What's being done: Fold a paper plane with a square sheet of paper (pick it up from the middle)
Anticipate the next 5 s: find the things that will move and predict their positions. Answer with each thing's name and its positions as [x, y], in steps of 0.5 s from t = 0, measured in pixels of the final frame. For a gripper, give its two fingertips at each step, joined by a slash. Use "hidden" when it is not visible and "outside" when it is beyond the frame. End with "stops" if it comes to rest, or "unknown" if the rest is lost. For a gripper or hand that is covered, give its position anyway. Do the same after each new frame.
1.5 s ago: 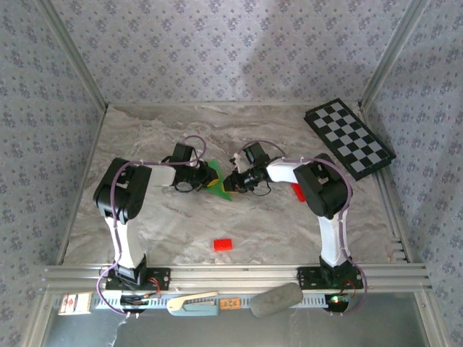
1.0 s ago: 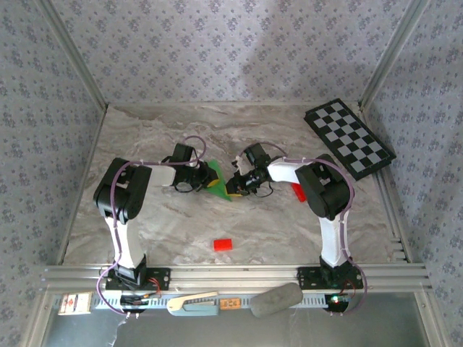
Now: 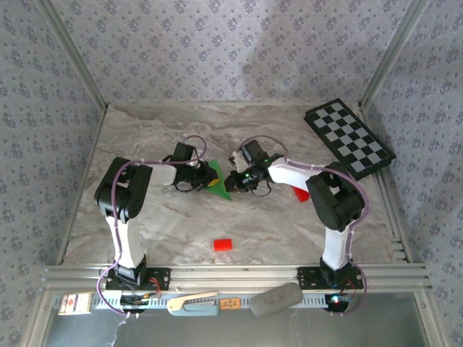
robot's right gripper: [226, 190]/[228, 190] [221, 191]/[223, 191] [223, 193]/[225, 193] [225, 194]/[227, 194] [225, 194]/[227, 194] [226, 196]/[228, 196] [232, 202]/[233, 202] [229, 195]/[231, 195] [223, 191]/[224, 191] [226, 192]/[227, 192] [226, 192]/[228, 192]

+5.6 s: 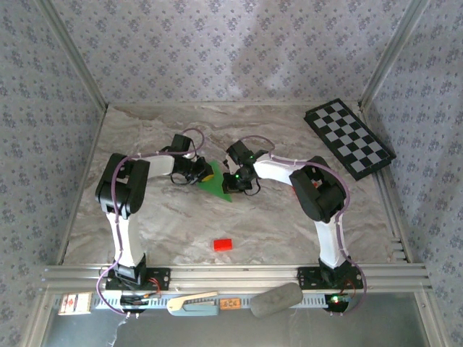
robot's left gripper: [211, 176]/[213, 175] [206, 173]/[208, 172] [191, 157]/[192, 156] [209, 165]/[211, 164] [210, 176]/[210, 176] stops
robot's right gripper: [227, 193]/[228, 193] [227, 193]/[229, 193] [227, 193]/[228, 193] [227, 193]/[228, 193] [227, 193]/[228, 193] [226, 185]/[228, 185] [217, 180]/[218, 180] [217, 182]/[217, 182] [217, 183]/[217, 183] [227, 196]/[227, 196] [235, 201]/[237, 201]

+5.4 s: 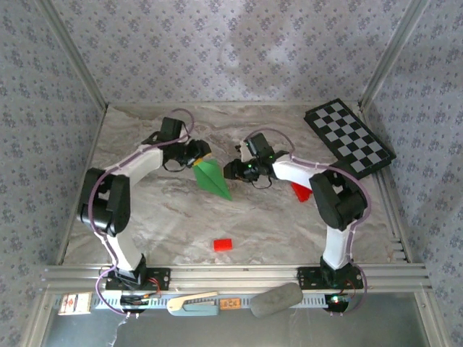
green folded paper: [211, 179] [211, 178] [211, 176] [209, 151] [209, 144] [209, 142] [209, 140] [201, 145] [194, 155] [187, 160] [198, 164]
robot's left gripper: [202, 160]/[210, 153] [192, 174]/[199, 165] [195, 172]/[200, 164] [203, 156]/[207, 147] [210, 149]/[212, 142] [211, 146]/[212, 142] [212, 146]/[212, 145] [204, 150]/[205, 150] [199, 157]/[200, 157] [195, 166]/[197, 167] [199, 170]/[204, 173]
robot's right gripper: [224, 176]/[232, 177] [218, 172]/[223, 173] [218, 171]/[218, 171] [216, 145]/[216, 145] [215, 141]/[215, 141] [217, 139]/[217, 139] [216, 138]/[217, 139] [233, 137]/[239, 142] [252, 146]/[262, 150] [260, 153]/[271, 157] [260, 153]/[271, 157]

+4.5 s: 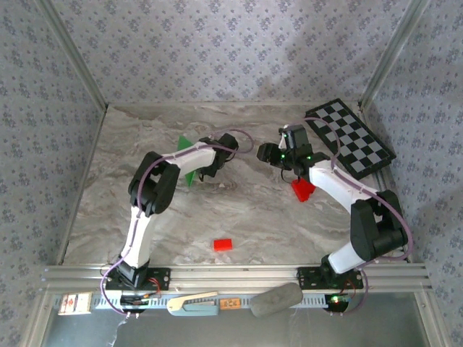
green folded paper: [187, 160] [198, 164] [205, 168] [207, 167] [205, 168] [210, 169] [222, 176] [223, 176] [223, 176] [224, 175] [228, 177]
robot's left gripper: [195, 166]/[197, 167] [199, 170]/[204, 173] [214, 181]/[223, 182] [206, 173]/[214, 171] [194, 174]/[198, 173] [199, 174]/[201, 174] [218, 185]/[220, 185] [218, 184]/[220, 184] [218, 184]/[219, 184] [215, 181]/[219, 180] [222, 187]/[225, 184]
robot's right gripper: [260, 153]/[271, 157] [260, 153]/[271, 157] [261, 155]/[272, 160] [259, 155]/[272, 160] [255, 158]/[268, 163] [246, 160]/[259, 165] [237, 168]/[249, 172] [228, 175]/[234, 177] [227, 168]/[231, 169] [230, 169]/[235, 171] [236, 175]/[240, 178]

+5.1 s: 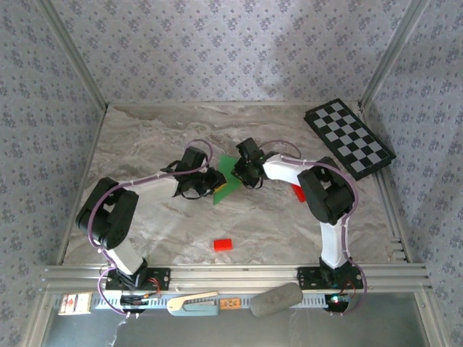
robot's left gripper: [223, 186]/[226, 183] [222, 190]/[223, 190] [221, 190]/[221, 189] [221, 190]/[221, 190] [221, 190]/[221, 190] [221, 190]/[221, 190] [221, 190]/[221, 190] [221, 190]/[221, 189] [220, 190]/[221, 189] [218, 178]/[226, 177] [224, 187]/[234, 193]
robot's right gripper: [236, 175]/[241, 179] [240, 178]/[245, 183] [250, 173]/[259, 181] [244, 183]/[251, 189] [242, 183]/[246, 189] [242, 184]/[247, 190] [240, 185]/[244, 190] [238, 183]/[241, 187] [242, 183]/[242, 184] [245, 179]/[245, 179] [246, 179]/[246, 179]

